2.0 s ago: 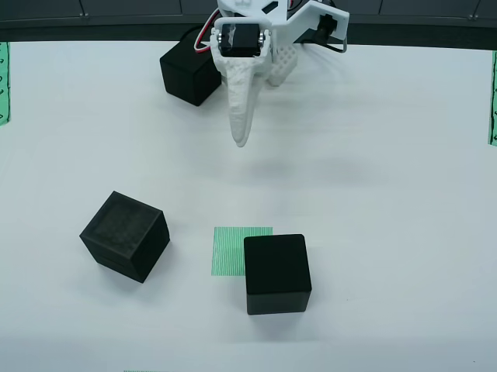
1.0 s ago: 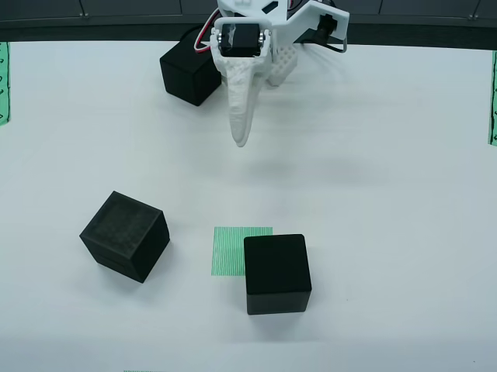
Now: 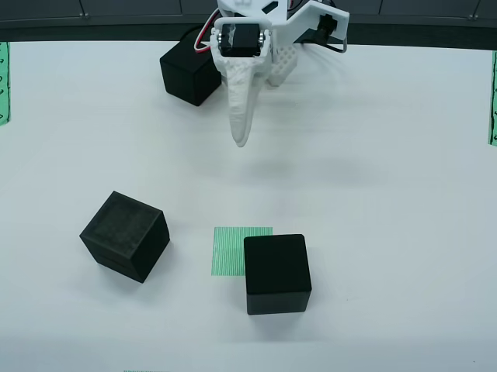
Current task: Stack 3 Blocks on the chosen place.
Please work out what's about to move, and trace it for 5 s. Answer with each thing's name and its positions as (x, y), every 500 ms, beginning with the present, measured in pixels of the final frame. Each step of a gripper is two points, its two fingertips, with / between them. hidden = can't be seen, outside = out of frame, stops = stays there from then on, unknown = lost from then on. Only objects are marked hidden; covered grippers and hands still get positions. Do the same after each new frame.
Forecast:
black cube: (277, 274) (277, 274) (277, 274) (277, 274) (277, 274) (277, 274) (277, 274) (277, 274) (278, 273) (271, 263) (247, 239)
gripper: (239, 148)/(239, 148) (239, 148)/(239, 148) (236, 147)/(236, 147) (238, 139)/(238, 139) (260, 131)/(260, 131) (251, 163)/(248, 168) (263, 218)/(258, 258) (272, 228)/(275, 289) (280, 243)/(286, 298) (276, 235)/(279, 280) (252, 210)/(251, 253)

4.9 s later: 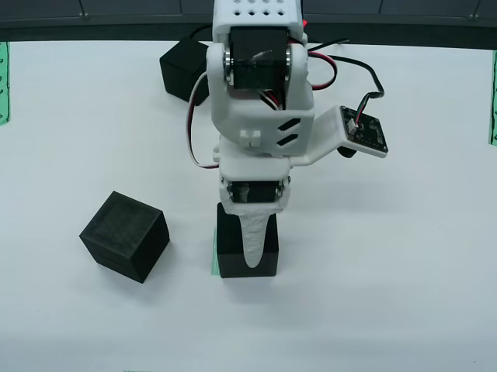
black cube: (126, 236) (126, 236) (126, 236) (126, 236) (126, 236) (126, 237) (127, 233) (175, 207) (225, 196) (239, 199) (244, 202)
gripper: (254, 213)/(254, 256) (249, 212)/(249, 254) (244, 210)/(242, 267) (235, 188)/(229, 243) (143, 177)/(102, 225) (134, 204)/(93, 253) (139, 214)/(112, 249) (165, 171)/(143, 203) (228, 167)/(224, 201) (231, 173)/(227, 209) (235, 177)/(232, 217)

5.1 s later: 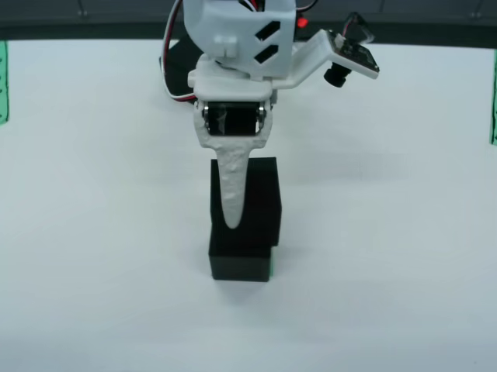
gripper: (236, 179)/(233, 222) (236, 180)/(233, 228) (222, 175)/(218, 221) (138, 126)/(130, 164) (140, 105)/(144, 142) (138, 103)/(129, 141) (146, 97)/(128, 140) (152, 85)/(133, 126) (147, 84)/(132, 120) (125, 78)/(127, 111) (109, 74)/(108, 105)

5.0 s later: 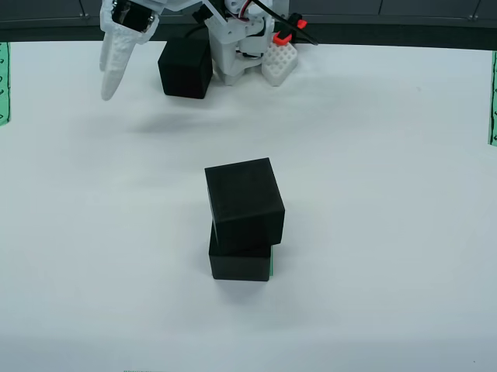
black cube: (186, 67) (186, 67) (186, 67) (186, 67) (186, 67) (185, 67) (185, 67) (185, 67) (180, 69) (172, 71) (165, 74)
gripper: (109, 74)/(108, 105) (39, 39)/(14, 45) (41, 22)/(13, 9) (58, 65)/(36, 47) (72, 57)/(45, 60) (86, 60)/(96, 89) (96, 58)/(132, 78) (111, 51)/(153, 63) (134, 49)/(175, 61) (125, 50)/(166, 64) (104, 48)/(145, 65)

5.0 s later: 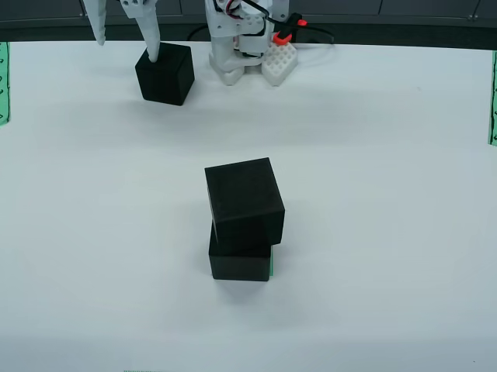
black cube: (165, 74) (170, 72) (175, 71) (173, 69) (171, 68) (164, 71) (138, 88) (118, 101) (123, 91) (142, 91) (177, 132)
gripper: (104, 48)/(145, 65) (129, 44)/(171, 55) (143, 56)/(185, 62) (149, 61)/(190, 66) (146, 71)/(186, 76) (146, 72)/(182, 78) (110, 82)/(146, 96) (72, 98)/(106, 122) (66, 82)/(114, 106) (109, 58)/(172, 77) (150, 112)/(212, 126)

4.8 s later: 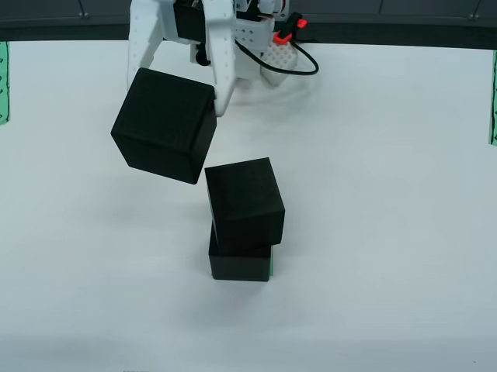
black cube: (165, 125) (194, 142) (217, 156) (226, 162) (231, 161) (233, 160) (232, 165) stops
gripper: (132, 96)/(194, 113) (175, 120)/(239, 130) (181, 138)/(244, 147) (191, 142)/(253, 150) (196, 141)/(259, 148) (196, 137)/(268, 145) (195, 125)/(273, 134) (206, 94)/(252, 95) (238, 39)/(238, 39) (257, 118)/(257, 118) (253, 145)/(253, 145)

